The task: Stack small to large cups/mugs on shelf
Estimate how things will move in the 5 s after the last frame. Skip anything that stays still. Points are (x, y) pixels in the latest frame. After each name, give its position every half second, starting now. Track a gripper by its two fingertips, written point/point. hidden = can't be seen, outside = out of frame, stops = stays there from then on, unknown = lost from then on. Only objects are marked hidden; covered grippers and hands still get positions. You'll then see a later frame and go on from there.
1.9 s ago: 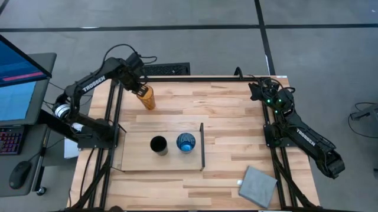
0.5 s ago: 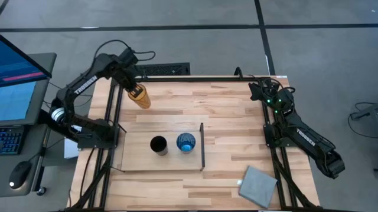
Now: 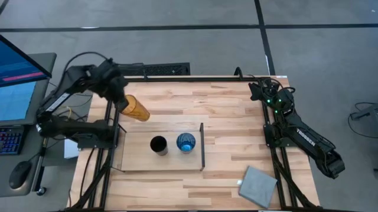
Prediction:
amber textured tumbler: (135, 108) (132, 127) (130, 132) (128, 138) (130, 142) (133, 143) stops
robot's left gripper: (127, 101)/(127, 101) (126, 117)/(126, 117) (123, 131)/(123, 131) (123, 131)/(123, 131) (127, 133)/(127, 133) (128, 135)/(128, 135) (127, 135)/(127, 135) (126, 136)/(126, 136) (126, 136)/(127, 137) (128, 134)/(129, 135) (130, 135)/(131, 136)

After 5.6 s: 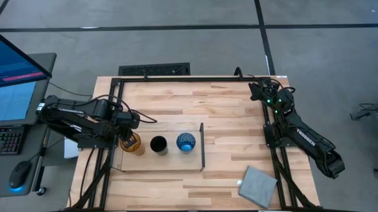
robot's left gripper: (130, 136)/(130, 137) (128, 137)/(129, 138) (126, 138)/(127, 140) (127, 138)/(128, 140) (126, 137)/(128, 142) (130, 120)/(132, 124) (108, 78)/(113, 82) (109, 77)/(114, 81) (109, 83)/(112, 87) (115, 86)/(118, 92) (115, 77)/(117, 83)
robot's right gripper: (249, 83)/(252, 83) (249, 83)/(252, 83) (249, 83)/(252, 83) (249, 83)/(252, 83) (249, 83)/(252, 83) (249, 83)/(252, 83) (252, 78)/(255, 77) (253, 72)/(257, 68) (255, 66)/(260, 62) (250, 57)/(255, 53) (245, 58)/(250, 54)

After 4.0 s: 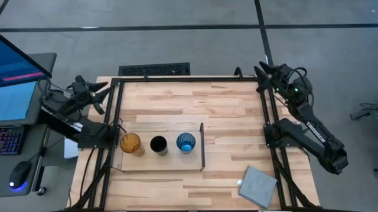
robot's left gripper: (109, 83)/(112, 87) (115, 86)/(118, 92) (115, 77)/(117, 83) (107, 79)/(111, 85) (118, 92)/(122, 97) (111, 89)/(114, 93) (119, 103)/(119, 109) (102, 83)/(106, 87) (75, 87)/(81, 88) (85, 90)/(91, 92) (101, 80)/(106, 82)
robot's right gripper: (255, 66)/(260, 62) (250, 57)/(255, 53) (245, 58)/(250, 54) (250, 57)/(255, 53) (246, 60)/(251, 55) (244, 62)/(248, 57) stops

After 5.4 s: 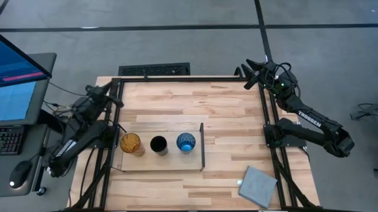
robot's left gripper: (112, 81)/(117, 83) (120, 81)/(125, 83) (123, 84)/(127, 86) (123, 84)/(128, 86) stops
robot's right gripper: (242, 64)/(247, 60) (242, 64)/(247, 60) (241, 65)/(246, 60) (247, 75)/(252, 72) (249, 81)/(252, 78) (248, 90)/(251, 87) (246, 101)/(249, 99) stops

